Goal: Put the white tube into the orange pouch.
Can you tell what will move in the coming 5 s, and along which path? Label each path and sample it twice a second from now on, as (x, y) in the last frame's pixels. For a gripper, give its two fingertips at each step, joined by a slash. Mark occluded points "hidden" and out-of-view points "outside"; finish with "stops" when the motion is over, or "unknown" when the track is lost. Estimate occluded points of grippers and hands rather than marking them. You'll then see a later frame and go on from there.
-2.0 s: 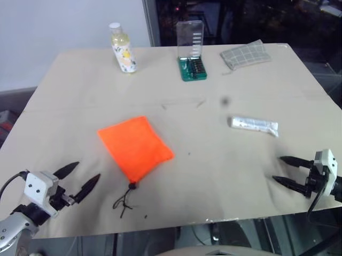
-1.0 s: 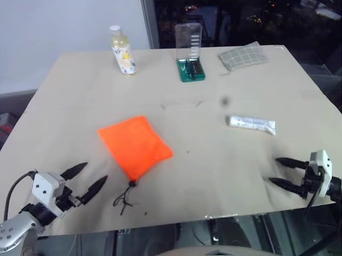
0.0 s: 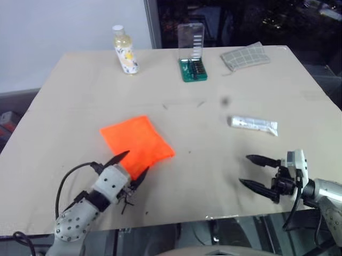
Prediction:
white tube: (253, 125) (253, 125) (253, 125) (253, 125) (253, 125) (251, 127) (246, 131) (248, 134) (248, 134) (241, 142) (213, 172)
left gripper: (130, 150)/(149, 167) (139, 153)/(157, 170) (134, 149)/(153, 166) (141, 152)/(157, 169) (144, 154)/(161, 171) (143, 153)/(160, 170) (141, 154)/(159, 170) (134, 147)/(152, 163) (141, 155)/(144, 157) (144, 154)/(146, 157) (152, 149)/(155, 151)
right gripper: (246, 156)/(239, 179) (244, 159)/(237, 182) (249, 150)/(239, 169) (263, 117)/(246, 133) (262, 117)/(251, 132) (258, 124)/(250, 133) (253, 132)/(248, 139) (254, 135)/(248, 141) (254, 135)/(248, 141) (246, 140)/(241, 147) (212, 155)/(208, 167)

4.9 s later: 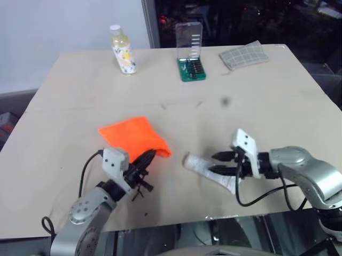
white tube: (212, 172) (215, 172) (214, 167) (213, 168) (213, 168) (213, 168) (212, 167) (212, 165) (191, 150) (184, 154) (187, 143)
left gripper: (153, 149)/(156, 151) (148, 147)/(150, 149) (148, 148)/(150, 150) (150, 147)/(152, 148) (151, 143)/(153, 145) (151, 146)/(153, 147) (151, 149)/(153, 151) (153, 149)/(155, 151) (157, 139)/(159, 141) (162, 130)/(164, 131) (167, 137)/(169, 139)
right gripper: (212, 156)/(208, 169) (212, 151)/(207, 162) (224, 161)/(215, 182) (223, 164)/(214, 185) (225, 161)/(216, 182) (224, 160)/(216, 182) (221, 166)/(217, 177) (222, 169)/(219, 173) (202, 153)/(199, 157) (195, 156)/(192, 161) (198, 147)/(195, 151)

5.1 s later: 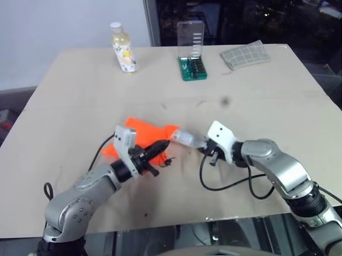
white tube: (188, 140) (176, 148) hidden hidden hidden hidden (154, 135) (154, 135) (154, 135) hidden hidden
orange drawstring pouch: (142, 142) (145, 145) (146, 148) (146, 147) (146, 143) (146, 141) (145, 141) (145, 141) (145, 141) (155, 135) (174, 118)
left gripper: (168, 140)/(170, 141) (177, 140)/(180, 141) (181, 149)/(183, 151) (182, 148)/(184, 150) (180, 138)/(182, 140) (171, 130)/(173, 132) (165, 125)/(167, 126) (165, 125)/(167, 126) (165, 125)/(167, 126) (157, 121)/(169, 124) (159, 75)/(176, 83)
right gripper: (199, 144)/(197, 149) (190, 152)/(188, 157) (175, 146)/(173, 151) (164, 138)/(162, 144) (177, 110)/(172, 131) (184, 124)/(175, 143) (184, 140)/(174, 159) (181, 138)/(175, 150) (180, 139)/(178, 140) (198, 100)/(196, 102) (199, 45)/(197, 48)

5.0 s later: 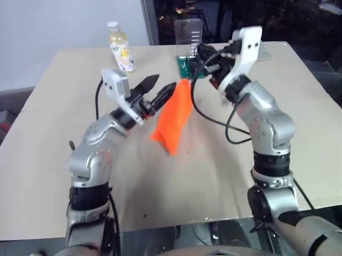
orange drawstring pouch: (174, 118) (182, 109) (184, 108) (184, 108) (183, 108) (184, 109) (184, 109) (185, 108) (190, 104) (219, 98) (248, 91)
left gripper: (159, 75)/(176, 83) (180, 37)/(195, 48) (184, 32)/(198, 44) (179, 46)/(195, 59) (177, 59)/(194, 71) (183, 45)/(200, 60) (189, 41)/(199, 52) (193, 49)/(196, 53) (191, 63)/(196, 67) (176, 67)/(188, 75) (162, 72)/(180, 84)
right gripper: (199, 45)/(197, 48) (192, 31)/(190, 33) (190, 30)/(188, 33) (192, 30)/(190, 32) (195, 27)/(193, 29) (193, 28)/(191, 31) (192, 29)/(190, 32) (201, 26)/(199, 29) (237, 7)/(235, 10) (254, 10)/(253, 13) (272, 14)/(271, 16)

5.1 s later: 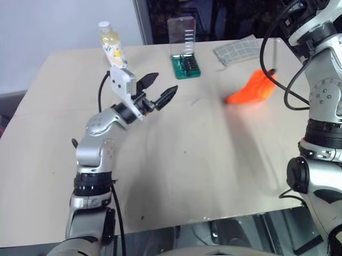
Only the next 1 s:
orange drawstring pouch: (254, 90) (232, 106) (218, 120)
left gripper: (159, 73)/(178, 85) (147, 97)/(165, 109) (138, 123)/(155, 134)
right gripper: (276, 14)/(274, 17) (246, 72)/(242, 80) (226, 133)/(220, 146)

